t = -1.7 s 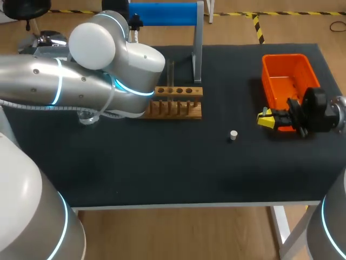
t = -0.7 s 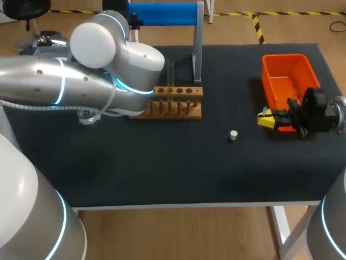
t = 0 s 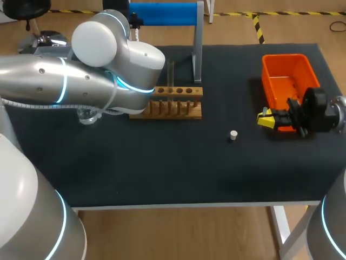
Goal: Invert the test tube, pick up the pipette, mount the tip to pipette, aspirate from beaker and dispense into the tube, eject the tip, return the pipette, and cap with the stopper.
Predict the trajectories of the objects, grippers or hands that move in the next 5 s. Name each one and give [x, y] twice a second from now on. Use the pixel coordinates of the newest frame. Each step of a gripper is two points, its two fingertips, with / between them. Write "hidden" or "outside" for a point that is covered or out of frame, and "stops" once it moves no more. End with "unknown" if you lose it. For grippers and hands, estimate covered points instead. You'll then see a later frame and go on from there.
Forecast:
white and blue pipette: hidden hidden hidden hidden hidden [127, 26] [124, 27] [122, 27] [133, 30] [150, 32] [165, 34]
robot's left gripper: [120, 15]/[132, 15] [120, 15]/[132, 15] [122, 16]/[129, 16] [121, 9]/[128, 9] [123, 2]/[130, 3] [125, 4]/[132, 5] [127, 11]/[134, 13] [122, 12]/[128, 14] [137, 14]/[143, 17] [155, 15]/[159, 21] [176, 14]/[178, 20]

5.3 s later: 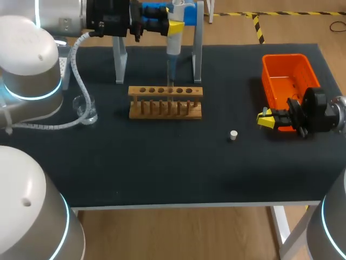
white and blue pipette: [175, 35] [177, 35] [177, 34] [181, 34] [190, 34] [197, 33] stops
translucent blue pipette tip: [263, 117] [263, 117] [263, 117] [263, 117] [263, 117] [263, 117] [263, 117] [263, 117] [263, 117] [263, 117] [253, 114]
robot's left gripper: [183, 18]/[184, 24] [185, 17]/[186, 22] [185, 17]/[186, 22] [188, 16]/[189, 22] [198, 13]/[200, 19] [206, 13]/[208, 19] stops

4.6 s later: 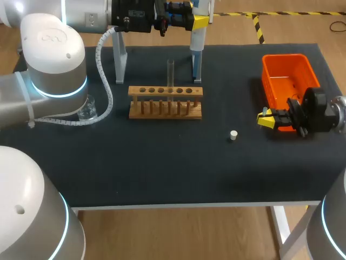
translucent blue pipette tip: [263, 117] [251, 113] [236, 108] [217, 102] [205, 98] [200, 96] [197, 94] [195, 93] [194, 91] [194, 89] [194, 88]
robot's right gripper: [256, 120]/[256, 119] [252, 120]/[251, 118] [227, 110]/[227, 109] [209, 104]/[208, 103] [198, 102]/[198, 100] [193, 101]/[192, 99] [190, 98]/[190, 96] [189, 96]/[188, 95] [187, 94]/[187, 92] [187, 92]/[187, 90] [187, 91]/[186, 89]

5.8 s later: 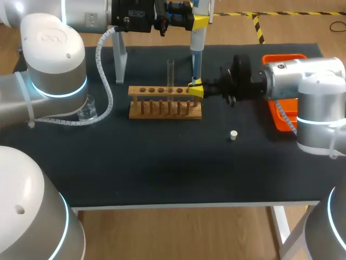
robot's right gripper: [187, 90]/[186, 89] [187, 90]/[187, 89] [187, 91]/[187, 89] [187, 89]/[187, 88] [187, 88]/[187, 87] [187, 86]/[187, 84] [188, 80]/[188, 78] [189, 83]/[188, 75] [205, 105]/[201, 82] [232, 119]/[227, 96] [235, 120]/[230, 96]

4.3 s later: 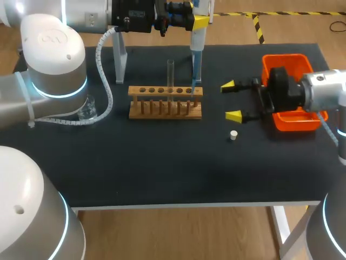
white and blue pipette: [198, 32] [198, 32] [198, 32] [187, 32] [160, 29] [125, 29] [94, 31] [79, 33] [68, 34] stops
translucent blue pipette tip: [194, 87] [194, 87] [194, 87] [183, 85] [157, 81] [127, 79] [101, 78] [89, 80] [81, 80] stops
robot's left gripper: [207, 13]/[209, 18] [207, 13]/[209, 18] [207, 13]/[209, 18] [204, 11]/[206, 17] [171, 9]/[174, 15] [126, 7]/[130, 12] [89, 11]/[93, 16] [70, 14]/[75, 19] [68, 15]/[73, 20] [64, 17]/[69, 22] [65, 17]/[69, 22]
robot's right gripper: [223, 114]/[219, 91] [235, 120]/[230, 96] stops

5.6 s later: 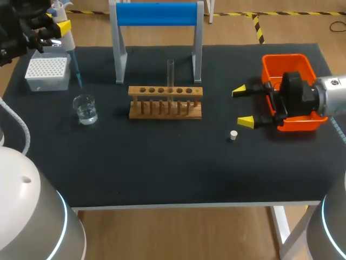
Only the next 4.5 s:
robot's right gripper: [235, 120]/[230, 96] [207, 126]/[204, 101] [166, 126]/[166, 103] [137, 123]/[141, 100] [115, 119]/[122, 97] [104, 121]/[111, 100] stops

